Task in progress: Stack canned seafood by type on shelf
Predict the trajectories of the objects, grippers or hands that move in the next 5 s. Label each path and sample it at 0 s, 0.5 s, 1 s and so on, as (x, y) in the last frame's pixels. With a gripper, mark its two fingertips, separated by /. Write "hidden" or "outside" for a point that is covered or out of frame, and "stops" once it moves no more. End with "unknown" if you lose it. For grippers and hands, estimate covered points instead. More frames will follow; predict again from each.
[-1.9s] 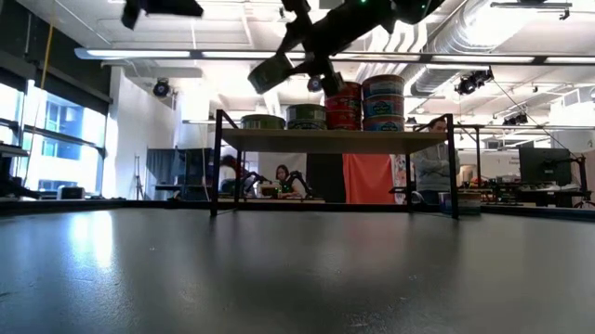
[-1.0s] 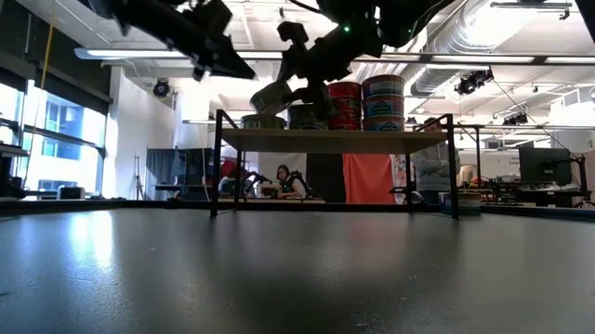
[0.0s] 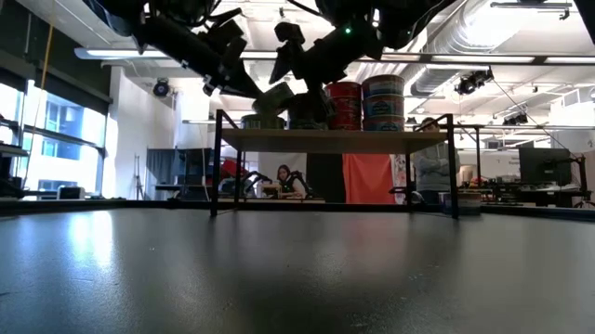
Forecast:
green seafood can: (274, 101) (265, 99) (266, 102) (265, 100) (264, 102) (263, 105) (262, 108) (262, 108) (262, 108) (259, 108) (246, 109)
wooden shelf with black frame: (333, 154) (333, 154) (333, 154) (333, 154) (333, 154) (333, 154) (333, 154) (333, 154) (333, 154) (329, 154) (317, 154)
left gripper: (263, 96)/(260, 95) (245, 76)/(243, 75) (233, 66)/(230, 65) (229, 68)/(226, 66) (225, 70)/(222, 68) (220, 72)/(218, 70) (216, 73)/(214, 71) (215, 69)/(213, 66) (213, 68)/(211, 65) (213, 54)/(211, 52) (211, 22)/(209, 19)
right gripper: (270, 83)/(276, 106) (257, 79)/(270, 105) (257, 83)/(271, 110) (257, 81)/(275, 105) (265, 73)/(286, 98) (275, 65)/(299, 90) (285, 57)/(312, 83) (404, 81)/(427, 88) (458, 107)/(464, 106) (448, 128)/(452, 126) (433, 130)/(437, 127)

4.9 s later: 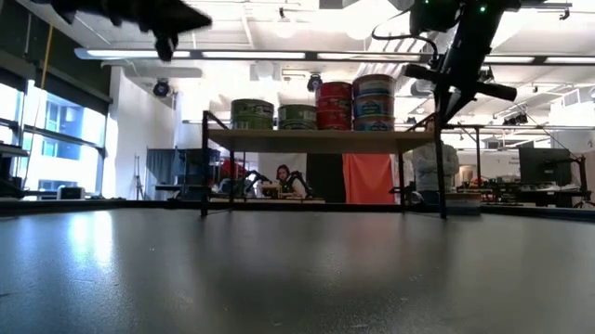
green seafood can: (252, 109) (224, 110) stops
blue and pink seafood can: (460, 203) (460, 203) (460, 203) (460, 203) (462, 204) (486, 205) (500, 205) (497, 205) (508, 207) (519, 208) (433, 208)
wooden shelf with black frame: (323, 154) (293, 154) stops
left gripper: (211, 22)/(209, 19) outside outside (192, 19)/(190, 16) (193, 21)/(192, 19) (192, 17)/(190, 15) (192, 16)/(190, 13) (193, 18)/(192, 15) (192, 12)/(190, 9) (191, 7)/(189, 4) (178, 12)/(176, 8)
right gripper: (438, 131)/(442, 128) (414, 128)/(416, 125) (446, 169)/(449, 168) (448, 190)/(451, 189) (457, 192)/(460, 192) (480, 194)/(485, 193) (493, 194)/(498, 193) (493, 194)/(497, 194) (499, 192)/(505, 192) (505, 191)/(512, 191) (419, 167)/(426, 169)

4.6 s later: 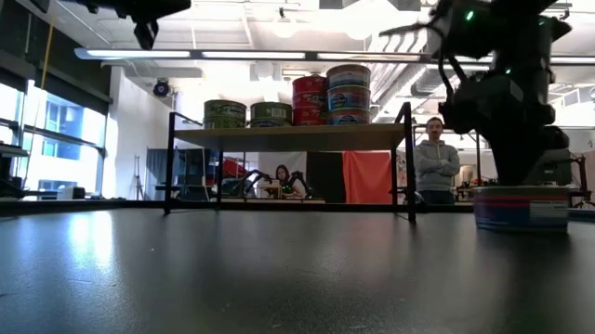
blue and pink seafood can: (521, 209) (411, 208) (301, 207) (256, 207) (254, 207) (253, 207) (251, 207) (250, 207) (247, 206) (231, 192) (220, 184)
left gripper: (191, 6)/(189, 3) (174, 13)/(172, 10) (158, 21)/(156, 17) (166, 58)/(165, 53) (189, 116)/(192, 110) (209, 163)/(214, 156) (213, 170)/(218, 163) (217, 176)/(222, 171) (218, 181)/(224, 176) (206, 176)/(213, 171) (185, 162)/(191, 156)
right gripper: (507, 190)/(513, 190) (397, 162)/(404, 164) (288, 133)/(295, 137) (261, 144)/(268, 149) (287, 180)/(295, 187) (308, 209)/(316, 217) (304, 206)/(311, 213) (300, 204)/(307, 209) (295, 198)/(301, 203) (273, 148)/(279, 154) (244, 62)/(248, 66)

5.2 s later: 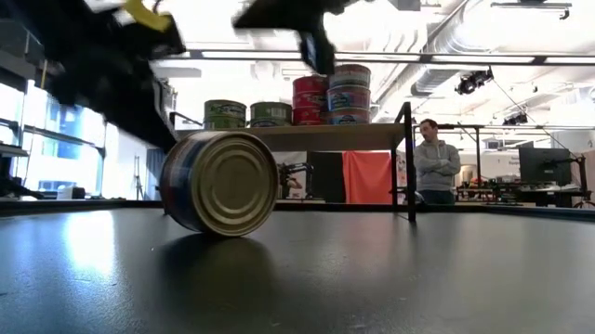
blue and pink seafood can: (218, 184) (228, 184) (235, 185) (242, 159) (281, 33) (332, 27) (348, 44) (349, 52) stops
right gripper: (232, 24)/(236, 27) (232, 91)/(251, 97) (231, 148)/(257, 158) (234, 140)/(246, 151) (275, 23)/(286, 26) (333, 18)/(329, 25) (349, 36)/(344, 43) (351, 44)/(348, 54) (351, 45)/(347, 61) (351, 46)/(345, 65) (350, 46)/(342, 66)

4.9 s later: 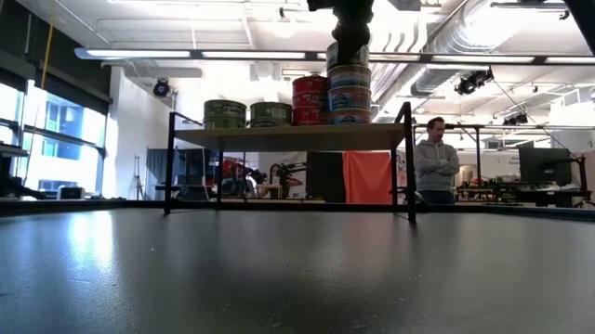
green seafood can: (225, 109) (225, 109) (225, 109) (225, 109) (225, 109) (225, 109) (225, 109) (226, 109) (228, 109) (235, 109) (240, 109)
blue and pink seafood can: (348, 55) (347, 55) (347, 56) (347, 56) (347, 56) (347, 56) (347, 56) (347, 56) (350, 58) (356, 62) (358, 66)
wooden shelf with black frame: (293, 152) (293, 152) (293, 152) (293, 152) (293, 152) (293, 152) (293, 152) (293, 152) (297, 152) (305, 153) (310, 154)
right gripper: (351, 46)/(343, 69) (346, 43)/(340, 58) (342, 40)/(337, 47) (348, 41)/(346, 45) (357, 43)/(358, 46) (366, 54)/(370, 58) (381, 103)/(386, 109) (392, 135)/(397, 141) (399, 140)/(403, 145) (411, 148)/(415, 151) (413, 151)/(417, 155)

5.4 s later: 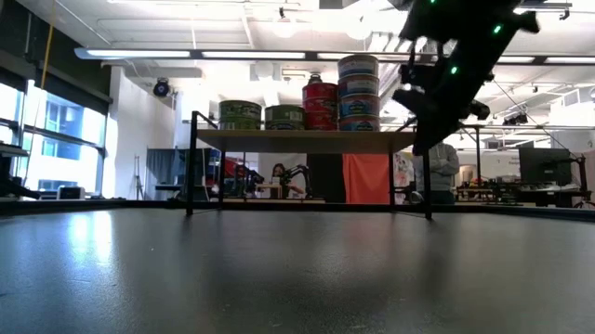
left gripper: outside outside (150, 50)/(149, 46) (148, 56)/(147, 52) (146, 66)/(145, 61) (144, 75)/(143, 71) stops
right gripper: (412, 152)/(416, 156) outside outside outside outside (479, 69)/(481, 65) (474, 103)/(476, 100) (475, 102)/(477, 99) (480, 71)/(482, 67) stops

